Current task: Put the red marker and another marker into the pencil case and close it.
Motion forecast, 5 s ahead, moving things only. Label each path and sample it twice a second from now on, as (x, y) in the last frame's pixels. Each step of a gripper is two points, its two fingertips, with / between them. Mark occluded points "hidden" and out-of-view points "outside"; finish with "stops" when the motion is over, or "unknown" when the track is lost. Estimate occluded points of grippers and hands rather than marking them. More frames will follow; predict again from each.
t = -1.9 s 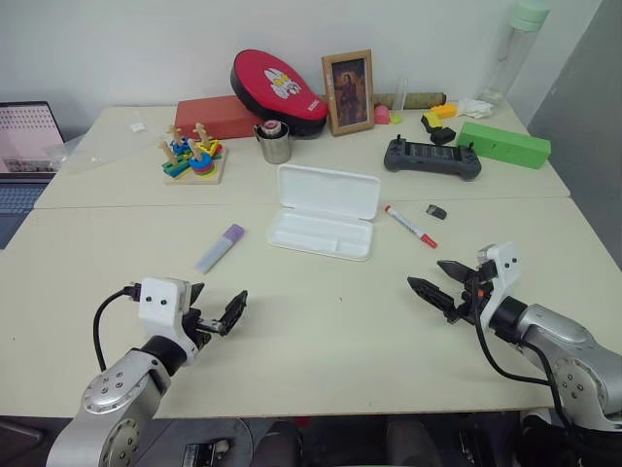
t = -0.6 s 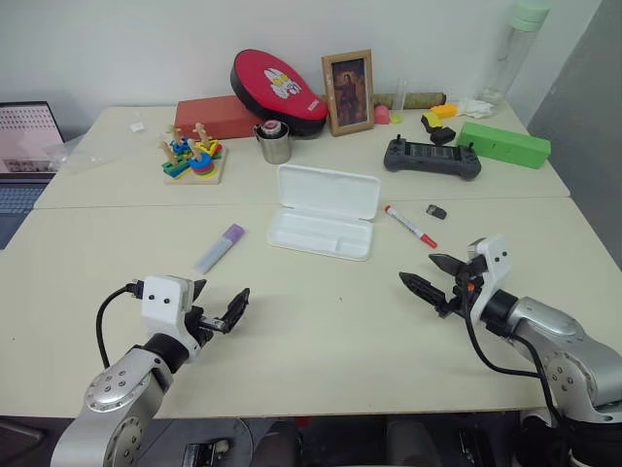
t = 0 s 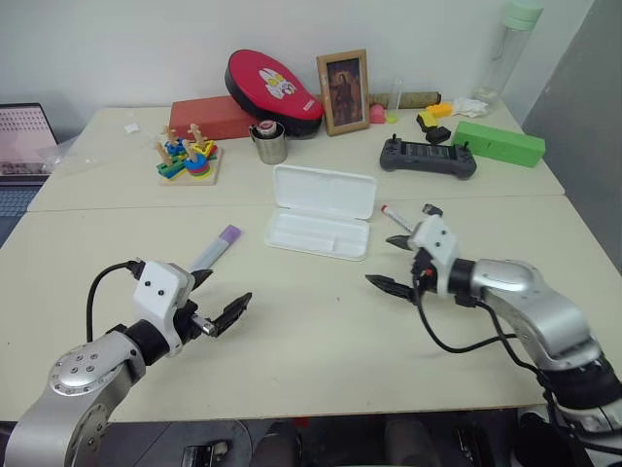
white pencil case: (321, 212) (320, 212) (320, 212) (329, 210) (328, 219) (327, 243) (332, 264) (331, 273) stops
left gripper: (213, 270)/(252, 293) (211, 270)/(249, 295) (207, 270)/(247, 294) (207, 270)/(248, 294) (209, 273)/(249, 295) (208, 278)/(247, 300) (207, 278)/(246, 302) (209, 279)/(247, 304) (213, 283)/(248, 308) (219, 271)/(252, 305) (255, 245)/(277, 300)
right gripper: (386, 239)/(365, 276) (352, 239)/(342, 277) (348, 246)/(344, 265) (350, 252)/(347, 261) (352, 261)/(351, 268) (361, 289)/(359, 299) (367, 309)/(367, 319) (364, 305)/(370, 329) (364, 281)/(372, 328) (380, 257)/(380, 303) (425, 225)/(412, 262)

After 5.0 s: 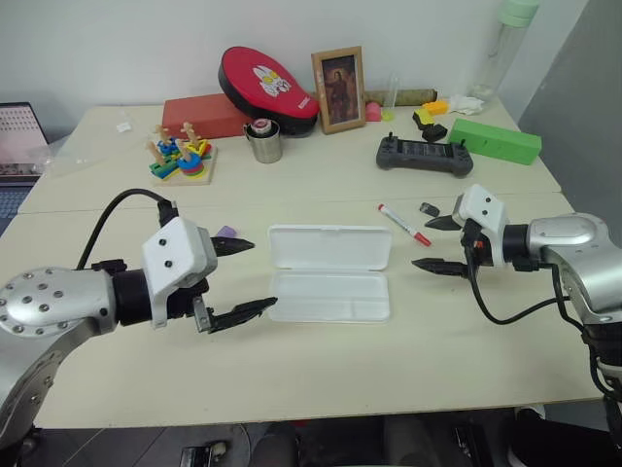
red and white marker: (404, 225) (404, 225) (399, 223) (399, 223) (401, 214) (400, 186) (355, 244) (329, 275) (332, 281) stops
left gripper: (255, 245)/(277, 300) (265, 202)/(292, 255) (262, 215)/(288, 266) (259, 216)/(285, 268) (255, 218)/(280, 269) (244, 215)/(272, 265) (243, 224)/(267, 274) (242, 229)/(265, 279) (242, 226)/(266, 276) (220, 226)/(249, 269) (160, 230)/(200, 256)
right gripper: (425, 225)/(412, 262) (418, 216)/(397, 243) (416, 219)/(398, 237) (409, 223)/(402, 230) (412, 218)/(405, 225) (417, 190)/(409, 199) (370, 243)/(367, 254) (342, 271)/(341, 282) (341, 259)/(339, 286) (336, 236)/(334, 284) (334, 230)/(334, 283)

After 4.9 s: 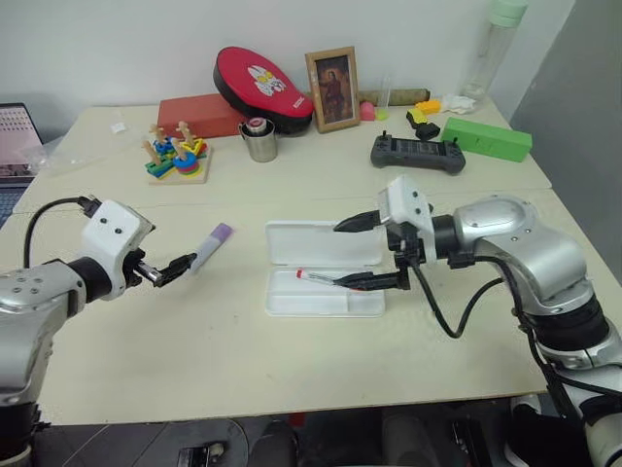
purple-capped marker: (208, 248) (207, 248) (207, 247) (209, 248) (202, 232) (220, 266) (266, 289) (292, 287) (301, 292) (309, 294) (311, 296)
left gripper: (155, 228)/(196, 255) (178, 239)/(213, 261) (196, 243)/(223, 258) (205, 245)/(223, 255) (198, 230)/(214, 240) (221, 259)/(233, 277) (271, 278)/(276, 300) (297, 276)/(299, 298) (303, 283)/(304, 305) (312, 285)/(313, 306) (316, 284)/(315, 307)
right gripper: (333, 229)/(333, 282) (337, 234)/(337, 286) (339, 237)/(339, 288) (339, 237)/(339, 289) (344, 242)/(344, 293) (350, 245)/(350, 295) (353, 245)/(353, 295) (355, 248)/(355, 298) stops

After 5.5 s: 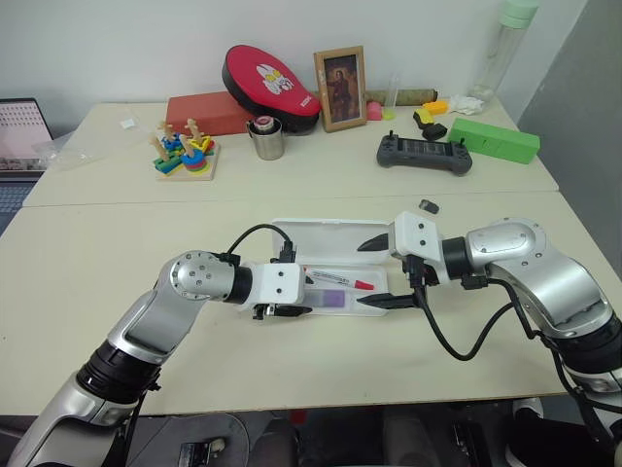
small black eraser: (429, 206) (428, 206) (428, 206) (427, 205) (425, 204) (423, 203) (418, 203) (415, 203) (418, 195) (416, 189) (375, 244)
left gripper: (314, 282)/(312, 309) (313, 250)/(315, 295) (310, 199)/(320, 254) (309, 158)/(328, 216) (307, 161)/(328, 214) (305, 164)/(328, 212) (299, 169)/(322, 218) (294, 172)/(317, 220) (286, 174)/(310, 222) (277, 204)/(297, 254) (268, 230)/(283, 283)
right gripper: (357, 250)/(357, 301) (372, 235)/(368, 283) (404, 204)/(393, 246) (428, 183)/(409, 220) (430, 186)/(410, 218) (431, 189)/(411, 216) (425, 198)/(413, 212) (423, 202)/(416, 209) (426, 193)/(420, 201) (428, 188)/(421, 197) (386, 242)/(383, 252)

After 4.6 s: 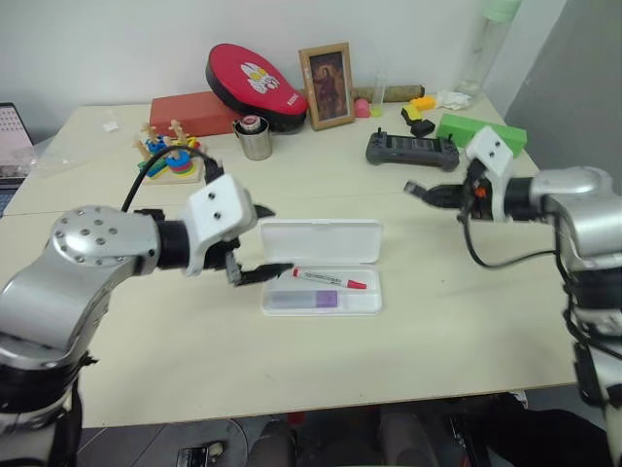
white pencil case: (321, 267) (325, 266) (325, 266) (325, 266) (325, 266) (325, 266) (325, 266) (324, 266) (323, 266) (323, 273) (324, 288)
small black eraser: (415, 190) (365, 258) (362, 293) (361, 298) (360, 303) (360, 303) (360, 303) (359, 303) (359, 303) (358, 307) (356, 317)
left gripper: (275, 214)/(294, 265) (266, 233)/(281, 287) (263, 242)/(277, 295) (263, 243)/(276, 295) (262, 243)/(276, 296) (241, 235)/(261, 285) (216, 226)/(243, 273) stops
right gripper: (428, 189)/(421, 197) (376, 255)/(373, 266) (370, 289)/(368, 299) (372, 277)/(370, 302) (374, 266)/(371, 305) (390, 240)/(385, 274) (406, 218)/(401, 241) (400, 207)/(396, 223) (380, 207)/(378, 214) (357, 222)/(356, 225) (344, 250)/(343, 254)

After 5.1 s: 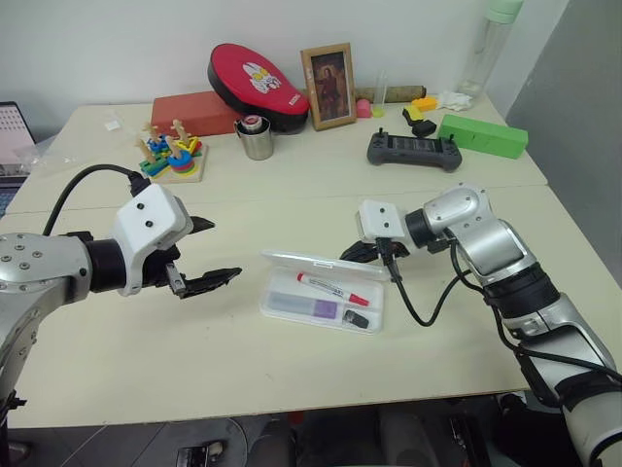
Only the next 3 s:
left gripper: (215, 225)/(242, 270) (217, 231)/(242, 277) (228, 264)/(245, 315) (232, 263)/(249, 314) (228, 258)/(250, 306) (202, 262)/(236, 290) (179, 260)/(221, 274)
right gripper: (341, 256)/(340, 260) (327, 264)/(327, 268) (321, 287)/(321, 291) (317, 296)/(317, 300) (321, 281)/(321, 285) (373, 255)/(372, 258) (417, 260)/(414, 263)

